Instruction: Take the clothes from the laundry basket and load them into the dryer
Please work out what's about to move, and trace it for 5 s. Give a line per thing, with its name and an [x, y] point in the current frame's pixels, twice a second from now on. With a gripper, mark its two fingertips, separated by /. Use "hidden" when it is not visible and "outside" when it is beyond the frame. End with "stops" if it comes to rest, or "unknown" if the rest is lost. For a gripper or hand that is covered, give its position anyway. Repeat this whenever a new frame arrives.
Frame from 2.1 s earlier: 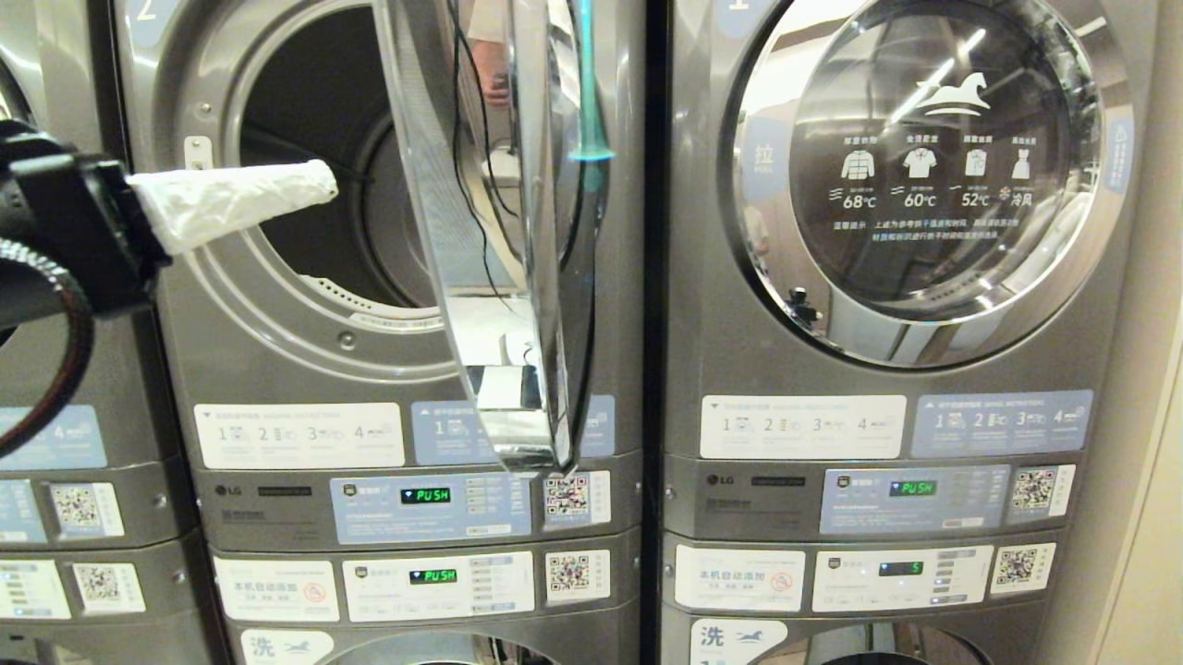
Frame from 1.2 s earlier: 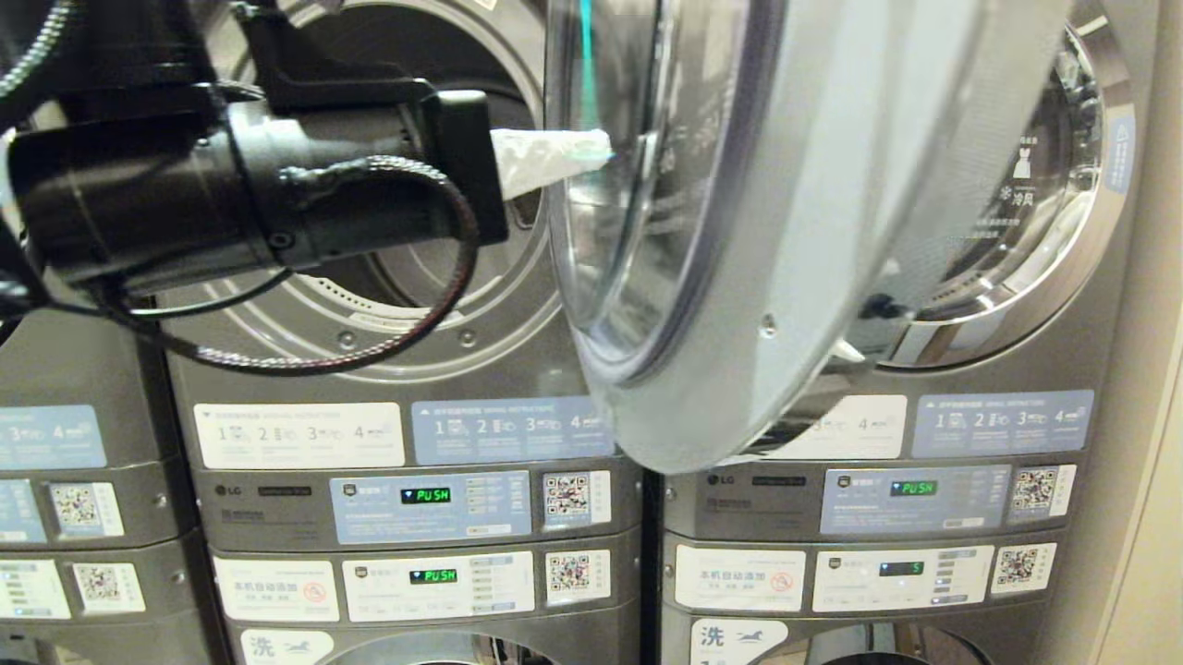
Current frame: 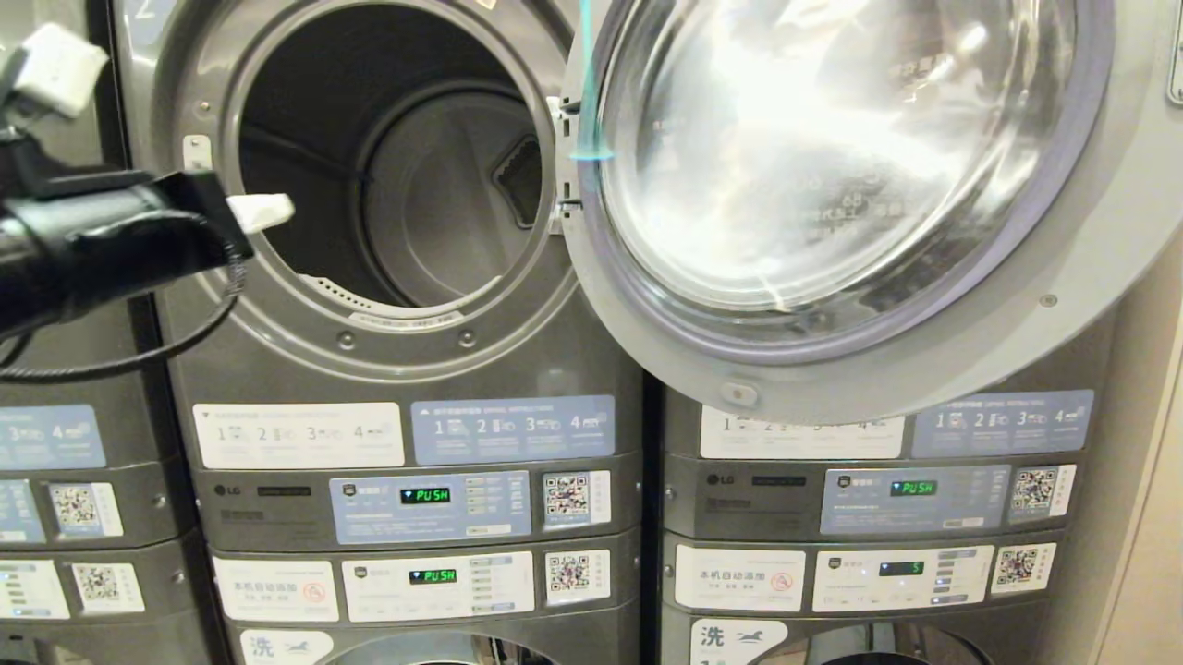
left gripper: [290, 211]/[287, 201] [140, 538]/[133, 526] outside outside outside outside outside outside outside outside outside

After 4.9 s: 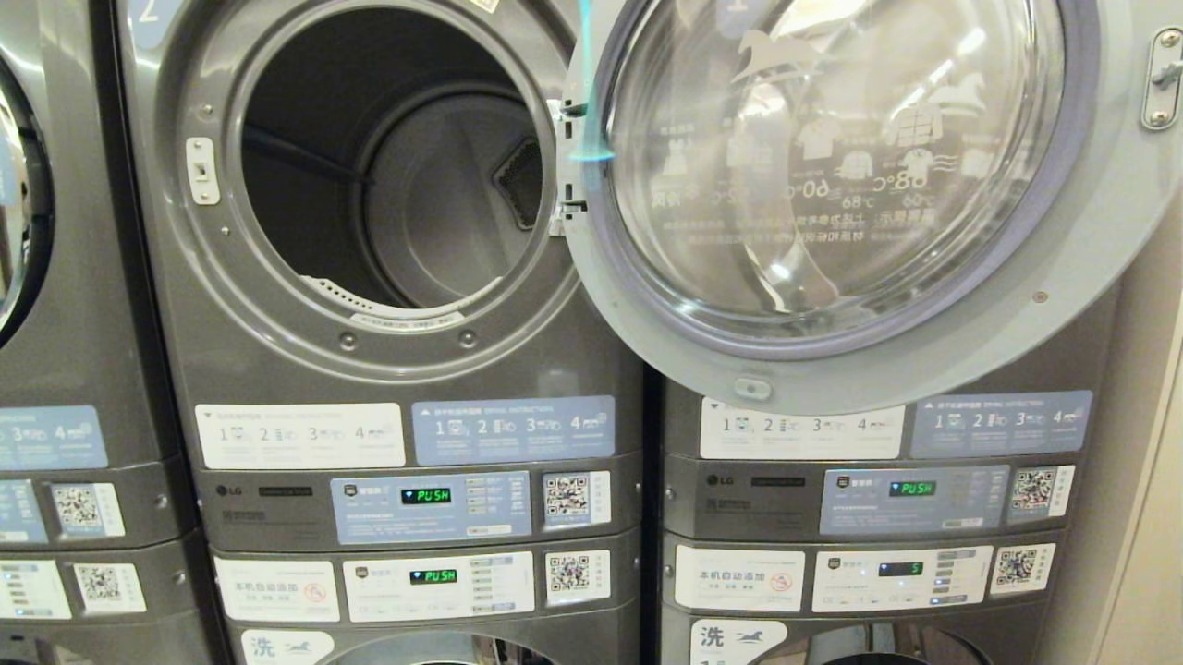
round glass dryer door: [869, 170] [869, 167] [868, 162] [866, 153] [862, 141] [856, 128] [850, 112] [835, 91] [812, 70] [795, 59] [792, 59]

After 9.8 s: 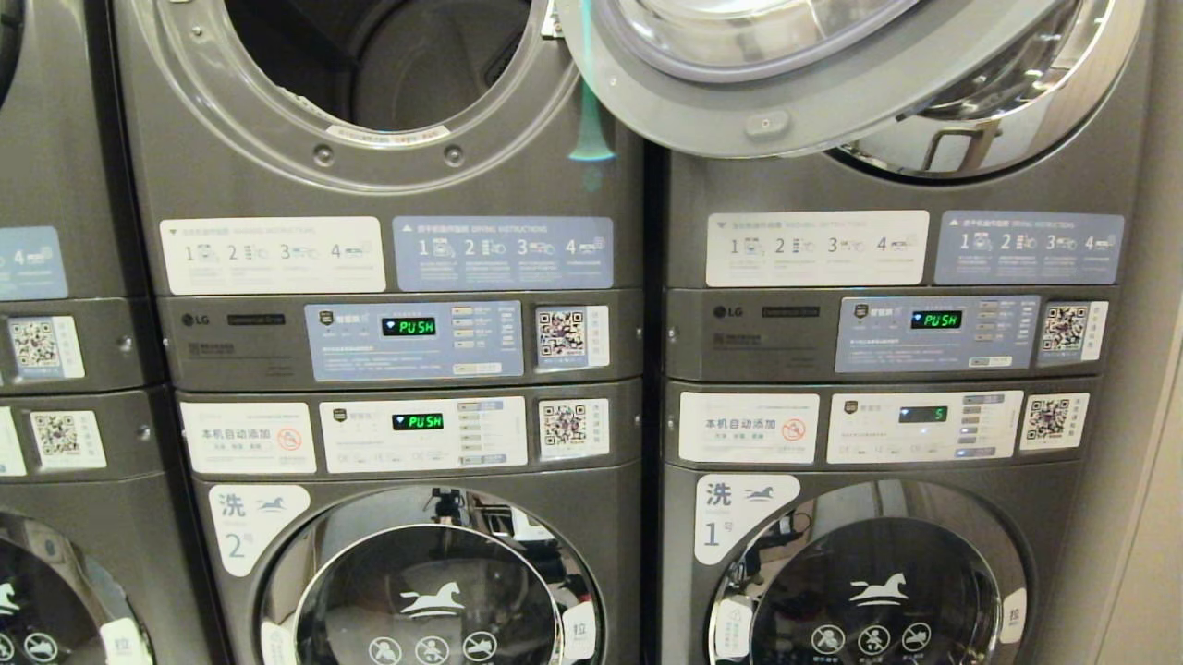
round glass dryer door: [789, 59] [789, 59] [789, 59] [789, 59] [797, 43] [804, 26] hidden hidden hidden hidden hidden

